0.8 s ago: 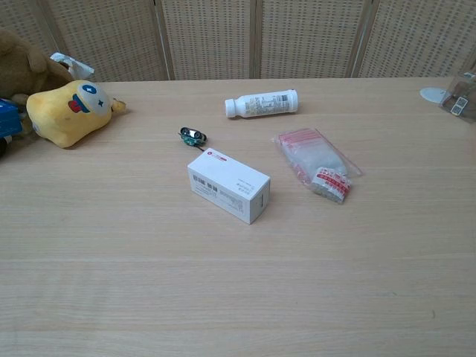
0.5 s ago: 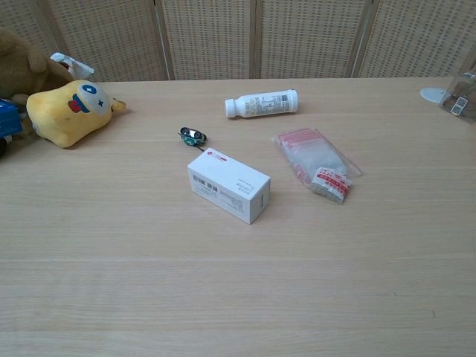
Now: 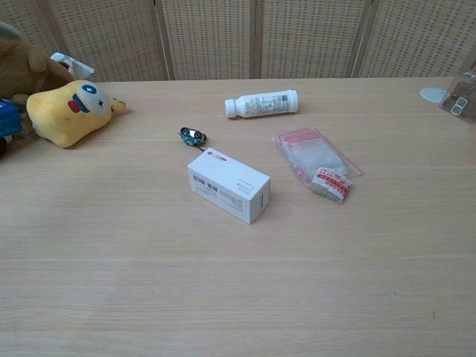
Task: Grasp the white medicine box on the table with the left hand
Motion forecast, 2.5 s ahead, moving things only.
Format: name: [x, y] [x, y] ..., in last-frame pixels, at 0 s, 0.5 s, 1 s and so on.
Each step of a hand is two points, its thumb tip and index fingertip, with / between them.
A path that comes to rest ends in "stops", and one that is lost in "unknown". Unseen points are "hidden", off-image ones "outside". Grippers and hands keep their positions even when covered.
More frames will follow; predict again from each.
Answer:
white medicine box: [228, 185] [228, 185] [225, 188] [219, 179] [219, 110] [218, 28]
five-fingered robot hand: outside outside [212, 203]/[261, 153] [228, 193]/[250, 160] [231, 124]/[254, 88] [232, 41]/[257, 0]

